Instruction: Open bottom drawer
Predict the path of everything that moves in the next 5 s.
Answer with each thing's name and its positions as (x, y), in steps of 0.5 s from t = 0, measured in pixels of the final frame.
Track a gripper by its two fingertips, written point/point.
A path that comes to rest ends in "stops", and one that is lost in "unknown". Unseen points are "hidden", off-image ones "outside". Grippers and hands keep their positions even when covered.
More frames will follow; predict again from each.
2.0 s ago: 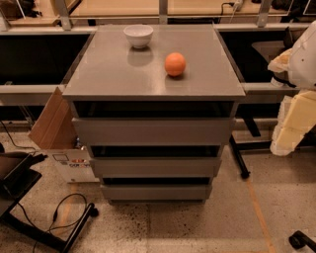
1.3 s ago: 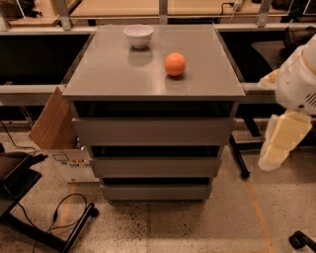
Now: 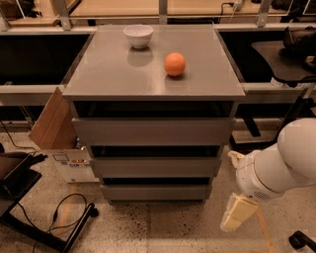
white gripper with yellow fingers: (229, 154)/(226, 228) (213, 164)/(209, 232) (204, 170)/(199, 233) (198, 174)/(192, 232) (193, 178)/(186, 231) (187, 179)/(183, 229) (183, 178)/(182, 224) (183, 180)/(184, 223) (181, 183)/(182, 225) stops

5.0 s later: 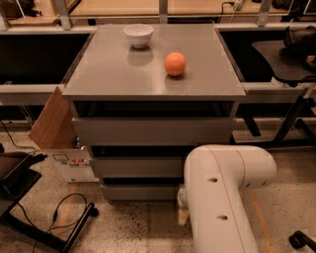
gray drawer: (156, 189) (156, 189) (156, 189) (156, 189) (156, 189) (156, 192) (156, 202) (156, 207) stops
white gripper with yellow fingers: (181, 185)/(182, 224) (179, 185)/(179, 222) (177, 185)/(176, 220) (175, 183)/(175, 216) (172, 182)/(172, 213) (172, 187)/(172, 215) (176, 204)/(176, 221) (181, 213)/(182, 228) (183, 216)/(184, 230) (184, 209)/(185, 220) (183, 201)/(184, 212)

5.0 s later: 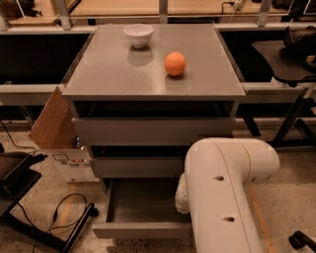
gray drawer: (156, 209) (156, 209) (156, 209) (156, 213) (156, 215) (156, 220) (156, 222) (156, 223) (156, 224) (156, 225) (156, 227)
white gripper with yellow fingers: (183, 201)/(184, 212) (184, 204)/(184, 215) (185, 210)/(185, 220) (189, 219)/(188, 229) (192, 225)/(191, 236) (195, 232)/(194, 243) (196, 235)/(194, 246) (196, 235)/(194, 246) (196, 235)/(194, 248) (196, 236)/(194, 250) (196, 236)/(194, 251)

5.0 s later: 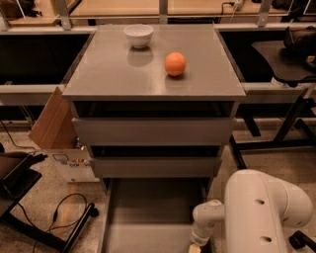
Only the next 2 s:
white gripper with yellow fingers: (196, 236)/(194, 251) (196, 234)/(192, 251) (196, 237)/(193, 251) (197, 243)/(194, 251) (197, 248)/(196, 251)

